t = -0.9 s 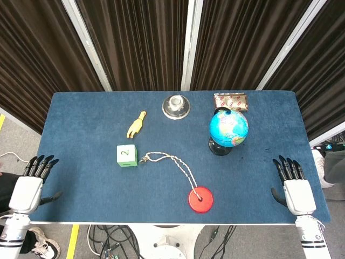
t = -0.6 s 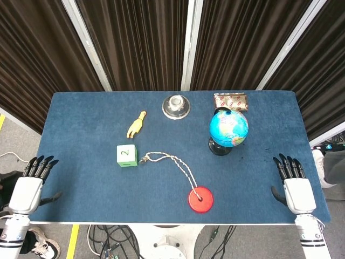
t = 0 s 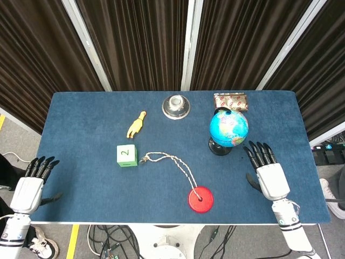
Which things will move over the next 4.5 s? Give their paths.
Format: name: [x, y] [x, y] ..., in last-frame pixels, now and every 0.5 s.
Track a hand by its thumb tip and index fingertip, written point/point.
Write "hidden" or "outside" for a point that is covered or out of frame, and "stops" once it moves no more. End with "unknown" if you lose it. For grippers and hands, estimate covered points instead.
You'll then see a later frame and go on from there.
right robot hand: [247, 174]/[244, 147] [233, 165]/[227, 138] [241, 160]/[237, 133] [260, 158]/[264, 129] [240, 166]/[238, 139] [236, 167]/[231, 139] [250, 163]/[251, 134] [245, 165]/[244, 138] [234, 167]/[229, 139] [255, 162]/[258, 133]

